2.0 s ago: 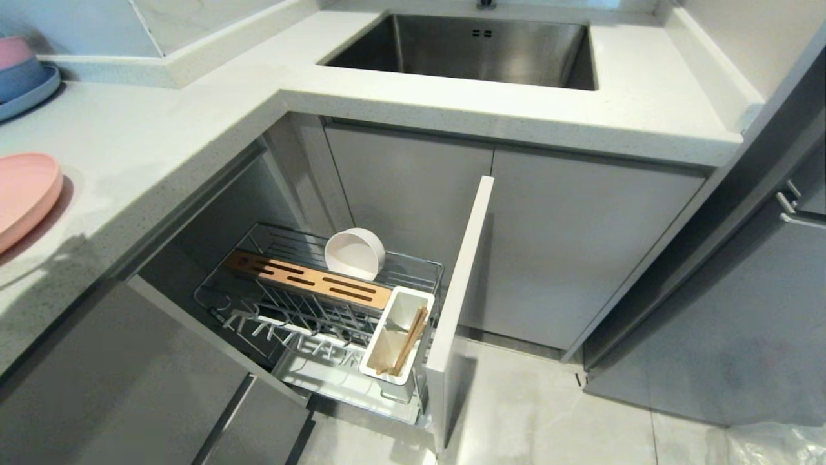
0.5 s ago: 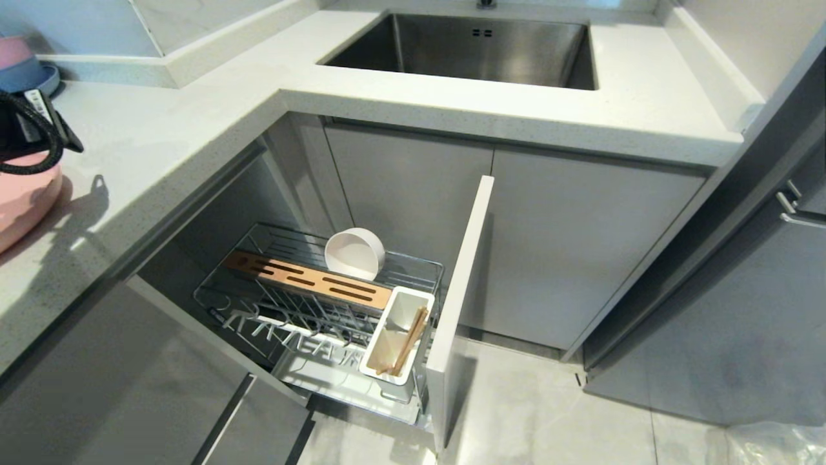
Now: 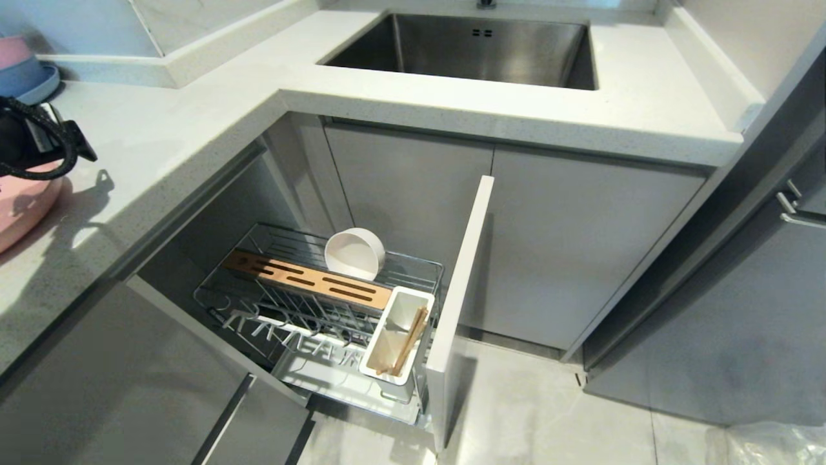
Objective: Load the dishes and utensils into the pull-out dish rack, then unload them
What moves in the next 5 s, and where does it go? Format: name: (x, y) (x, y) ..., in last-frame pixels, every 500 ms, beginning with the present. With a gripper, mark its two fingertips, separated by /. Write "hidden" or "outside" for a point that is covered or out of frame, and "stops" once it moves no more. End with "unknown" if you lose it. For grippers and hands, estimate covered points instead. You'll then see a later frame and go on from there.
pink plate: (5, 204) (5, 204) (5, 204) (4, 202) (0, 190) (0, 174) hidden (0, 158) (88, 117) (239, 150) (295, 212)
robot's left gripper: outside/(89, 157) outside/(94, 161) outside/(96, 164) (8, 188)/(76, 169) (38, 176)/(40, 176) (26, 154)/(28, 154) outside outside outside (227, 42)/(227, 40) (283, 117)/(284, 116)

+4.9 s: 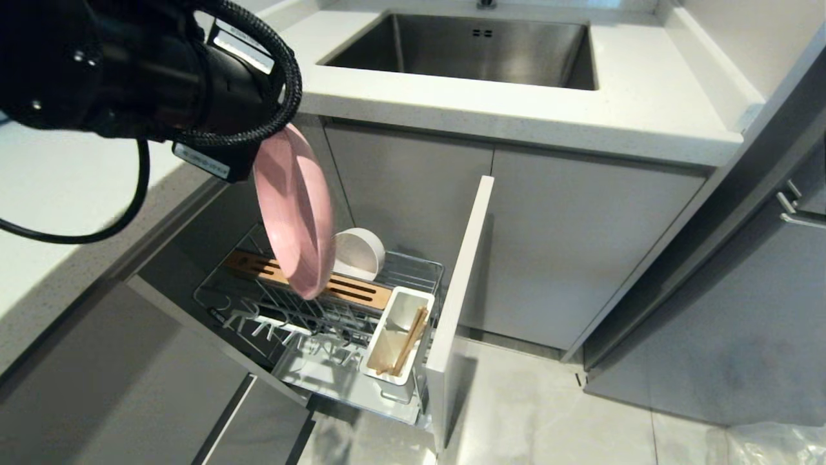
pink plate: (293, 209) (309, 230) (315, 245) (316, 258) (320, 265) (324, 269) (324, 268) (323, 272) (323, 278) (323, 285) (322, 294)
robot's left gripper: (278, 110)/(279, 109) (293, 153)/(293, 152) (302, 174)/(302, 173) (297, 192)/(298, 191) (297, 207)/(297, 206) (298, 204)/(298, 203) (296, 205)/(296, 204) (293, 212)/(293, 211) (291, 221)/(292, 220) (292, 230)/(292, 229) (292, 248)/(292, 247)

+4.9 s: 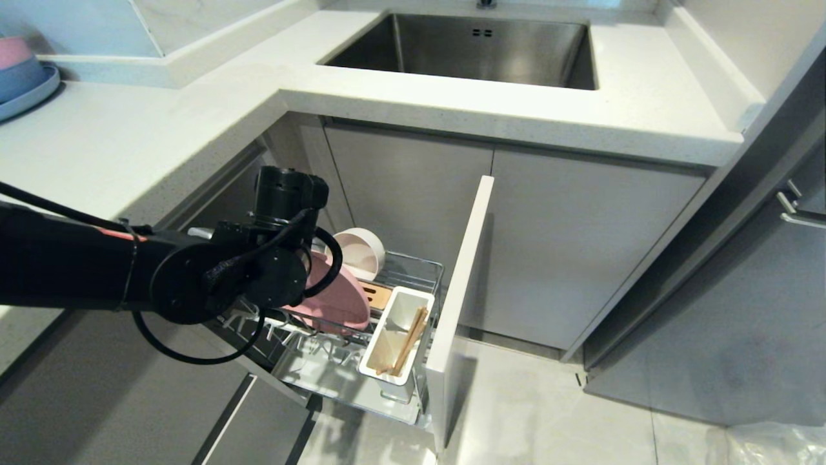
robot's left gripper: (292, 243)/(292, 241) (291, 257)/(291, 256) (293, 260)/(293, 259) (293, 263)/(293, 262) (291, 274)/(296, 252) (285, 288)/(297, 240) (271, 281)/(287, 224) (269, 240)/(270, 238) (204, 155)/(205, 153) outside outside

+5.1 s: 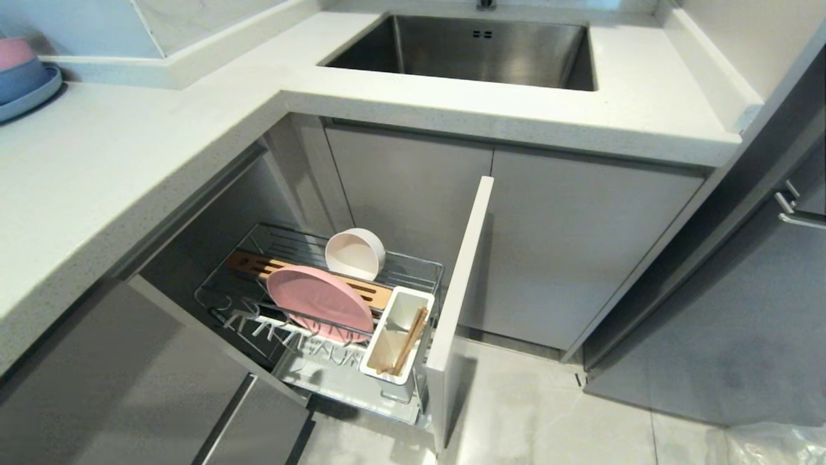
robot's left gripper: outside outside outside outside outside outside outside outside (119, 27)/(120, 25) (254, 217)/(255, 216) (297, 249)/(298, 248)

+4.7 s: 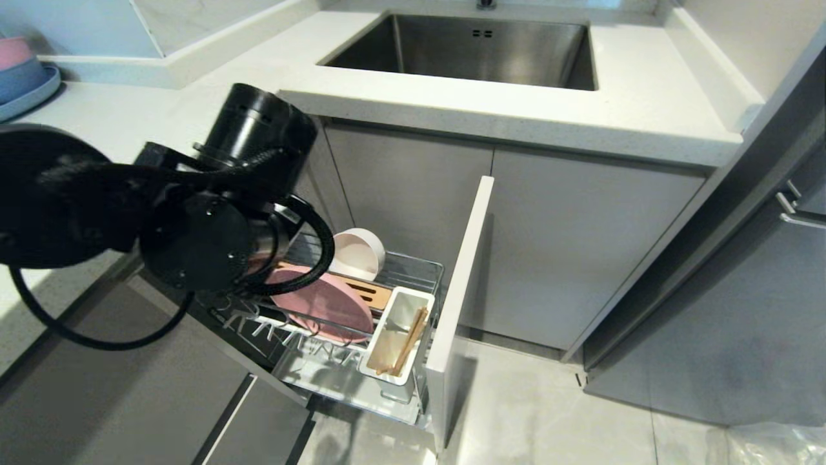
pink plate: (320, 304) (320, 304) (320, 304) (320, 304) (320, 304) (318, 304) (313, 304) (309, 295) (301, 280) (293, 253) (247, 210)
robot's left gripper: (274, 232)/(275, 231) (296, 255)/(301, 248) (285, 288)/(315, 248) (286, 305)/(321, 255) (296, 309)/(332, 258) (304, 301)/(327, 269) (313, 288)/(319, 280) (307, 274)/(313, 266) (296, 247)/(301, 239) (279, 214)/(285, 204) (250, 142)/(256, 129)

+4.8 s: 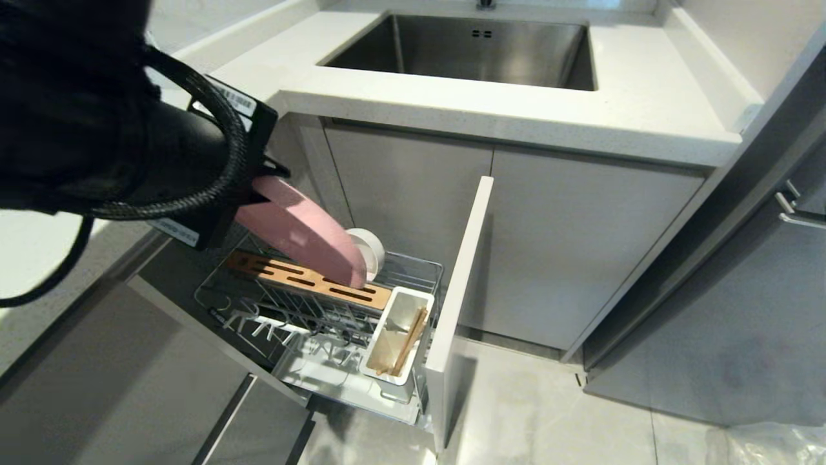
pink plate: (290, 229) (181, 183) (71, 138) (13, 114) hidden (0, 200) (0, 202) (0, 203) (0, 203) (3, 195) (5, 196)
robot's left gripper: (270, 181)/(276, 169) (174, 67)/(180, 50) (26, 11)/outside outside outside outside outside/(9, 177) outside/(15, 189) outside/(13, 195) outside/(46, 200) outside/(99, 182)

